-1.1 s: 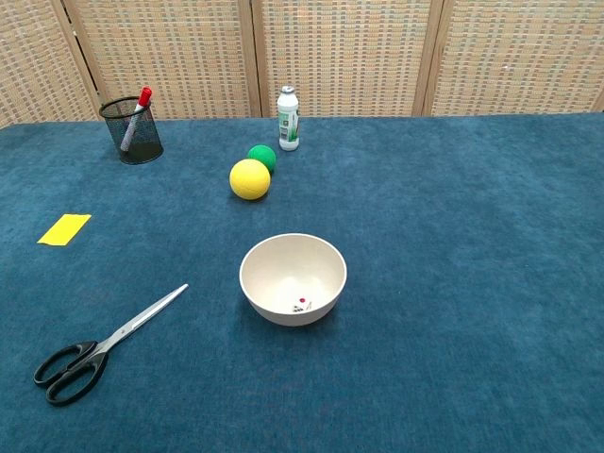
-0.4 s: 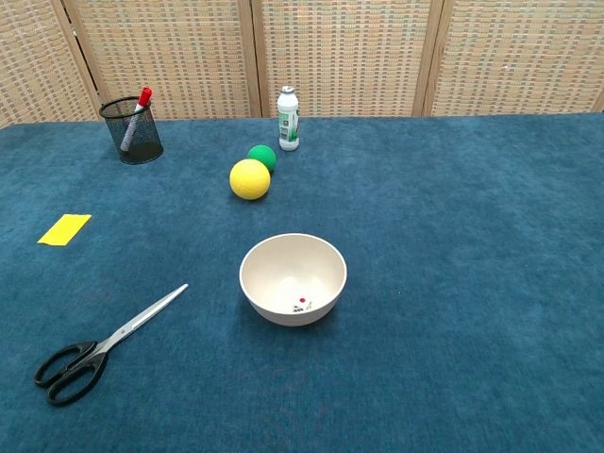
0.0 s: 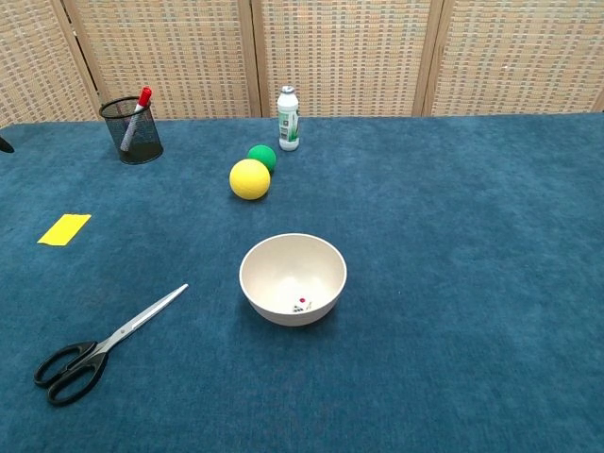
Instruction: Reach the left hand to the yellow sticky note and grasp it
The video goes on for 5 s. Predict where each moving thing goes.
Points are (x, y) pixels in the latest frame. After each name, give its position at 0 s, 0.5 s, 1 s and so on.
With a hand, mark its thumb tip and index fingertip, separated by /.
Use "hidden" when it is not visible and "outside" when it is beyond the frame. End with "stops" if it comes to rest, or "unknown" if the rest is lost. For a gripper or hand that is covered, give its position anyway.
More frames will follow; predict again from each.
left robot hand: (0, 208)/(13, 151) (3, 226)/(25, 173) (27, 239)/(43, 197) (40, 242)/(50, 201) (49, 237)/(59, 198) (59, 227)/(71, 189) (55, 194)/(67, 158) (24, 227)/(31, 217) (30, 234)/(33, 229) (37, 238)/(40, 233) (43, 239)/(45, 235)

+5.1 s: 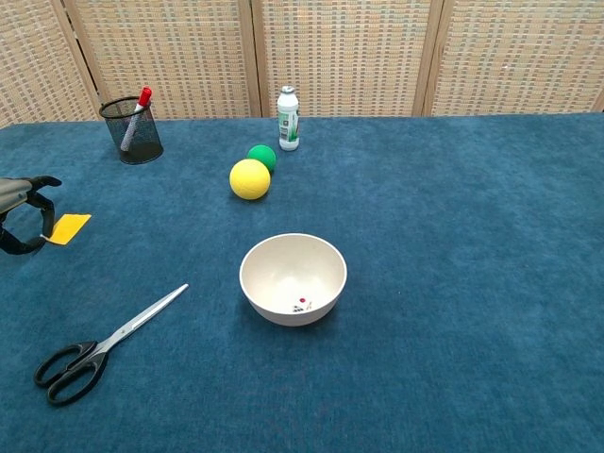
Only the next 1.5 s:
yellow sticky note: (65, 228) (68, 224) (76, 200) (100, 152)
left robot hand: (44, 240)/(46, 236) (47, 227)/(49, 224) (64, 185)/(68, 181) (84, 137)/(86, 132)

